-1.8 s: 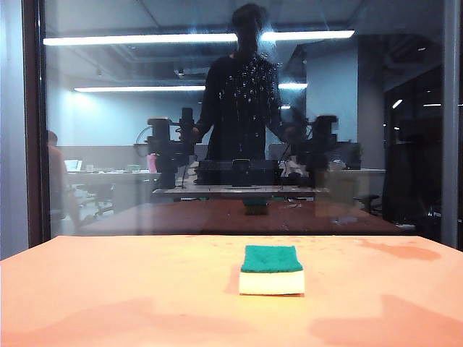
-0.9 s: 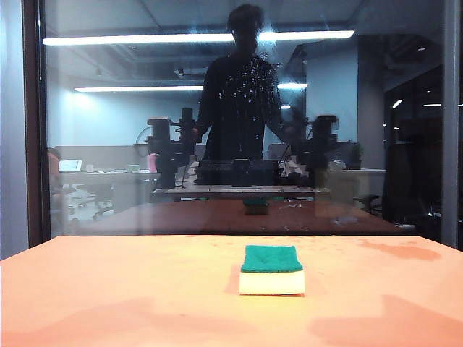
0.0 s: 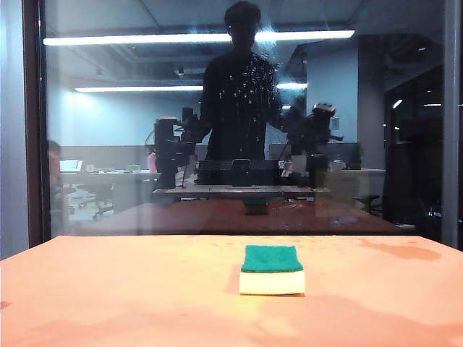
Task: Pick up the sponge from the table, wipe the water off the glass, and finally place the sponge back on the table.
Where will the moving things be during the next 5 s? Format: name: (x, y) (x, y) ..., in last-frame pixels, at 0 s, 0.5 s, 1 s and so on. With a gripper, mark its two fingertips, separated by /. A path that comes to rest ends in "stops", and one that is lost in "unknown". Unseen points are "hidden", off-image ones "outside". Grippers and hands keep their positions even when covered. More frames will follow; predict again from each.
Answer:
green and yellow sponge: (272, 270) (272, 270) (272, 270) (272, 270) (272, 270) (272, 270) (272, 260) (272, 241) (273, 223) (293, 177) (301, 117)
robot's left gripper: outside/(0, 114) outside/(1, 119) outside/(2, 135) (6, 143)/(9, 142) (10, 155)/(12, 154) (10, 155)/(12, 154) (10, 155)/(12, 154) (10, 155)/(12, 154) (10, 155)/(12, 154) (10, 144)/(12, 143) (6, 126)/(8, 125)
robot's right gripper: outside (420, 74)/(452, 100) (322, 152)/(360, 182) (283, 193)/(322, 220) (267, 233)/(307, 260) (265, 258)/(306, 284) (252, 256)/(290, 281) (273, 272)/(274, 273) (272, 224)/(274, 224) (293, 176)/(294, 176) (302, 110)/(303, 110)

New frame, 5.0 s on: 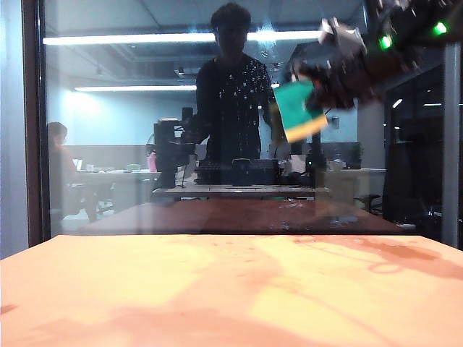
green and yellow sponge: (300, 111) (287, 66) (280, 56) (280, 91) (281, 122) (282, 69) (278, 44) (254, 102) (259, 109) (257, 49) (235, 105)
robot's right gripper: (301, 104)/(302, 104) (287, 56)/(288, 56) (280, 40)/(280, 40) (279, 88)/(280, 89) (282, 122)/(283, 122) (285, 46)/(285, 46) (279, 39)/(279, 39) (256, 103)/(257, 103) (259, 99)/(260, 99) (258, 30)/(259, 30) (232, 102)/(233, 102)

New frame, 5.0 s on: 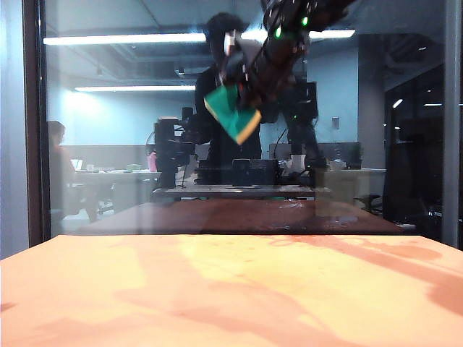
green and yellow sponge: (232, 113) (240, 118) (265, 47) (283, 60) (287, 103) (290, 55) (339, 2) (408, 1) (428, 6) (430, 48) (370, 121)
robot's left gripper: (3, 115)/(5, 115) (3, 115)/(5, 115) (3, 116)/(5, 115) (3, 116)/(5, 115) (3, 116)/(5, 115) (3, 116)/(5, 115) (2, 106)/(4, 105) stops
robot's right gripper: (234, 111)/(235, 111) (239, 113)/(240, 113) (266, 34)/(267, 34) (286, 57)/(287, 57) (288, 109)/(289, 108) (290, 46)/(291, 46) outside outside outside (434, 48)/(436, 48) (371, 120)/(372, 120)

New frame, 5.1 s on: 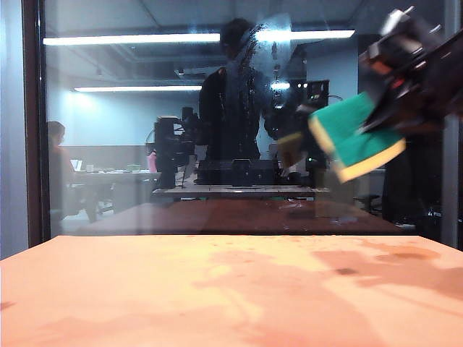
green and yellow sponge: (357, 137) (299, 193) (273, 241) (264, 269) stops
robot's left gripper: (0, 106)/(3, 105) (0, 106)/(3, 106) (0, 106)/(3, 105) (0, 106)/(3, 105) (0, 106)/(3, 105) (0, 106)/(3, 105) (0, 106)/(3, 105) (0, 106)/(3, 105) outside outside outside
robot's right gripper: (355, 130)/(356, 130) (298, 186)/(299, 187) (274, 236)/(275, 237) (256, 213)/(279, 228) (288, 190)/(288, 190) (379, 123)/(380, 123) outside outside outside outside outside

